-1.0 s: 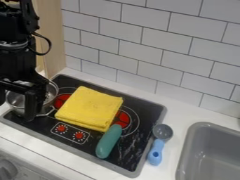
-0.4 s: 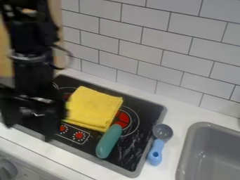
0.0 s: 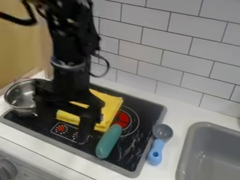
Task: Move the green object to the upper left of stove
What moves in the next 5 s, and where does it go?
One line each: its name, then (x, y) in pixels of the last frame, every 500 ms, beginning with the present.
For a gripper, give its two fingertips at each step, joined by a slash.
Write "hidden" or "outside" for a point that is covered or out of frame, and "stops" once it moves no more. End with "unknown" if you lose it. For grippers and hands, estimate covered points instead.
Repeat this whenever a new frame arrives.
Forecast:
green toy cucumber: (109, 141) (109, 141) (109, 141) (108, 141) (109, 133) (109, 107) (87, 79) (75, 70) (74, 77) (76, 76) (76, 76)
black robot gripper: (44, 127)/(82, 143) (72, 133)/(107, 147) (84, 143)/(117, 155) (91, 148)/(117, 157) (97, 139)/(117, 145) (97, 112)/(116, 115) (76, 82)/(93, 86) (66, 75)/(80, 79) (64, 82)/(79, 86) (65, 81)/(82, 85) (63, 82)/(85, 85)

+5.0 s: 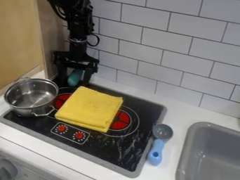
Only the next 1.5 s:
black robot gripper: (63, 82)/(85, 85) (61, 68)/(86, 73) (74, 60)/(101, 65) (102, 64)/(131, 71)

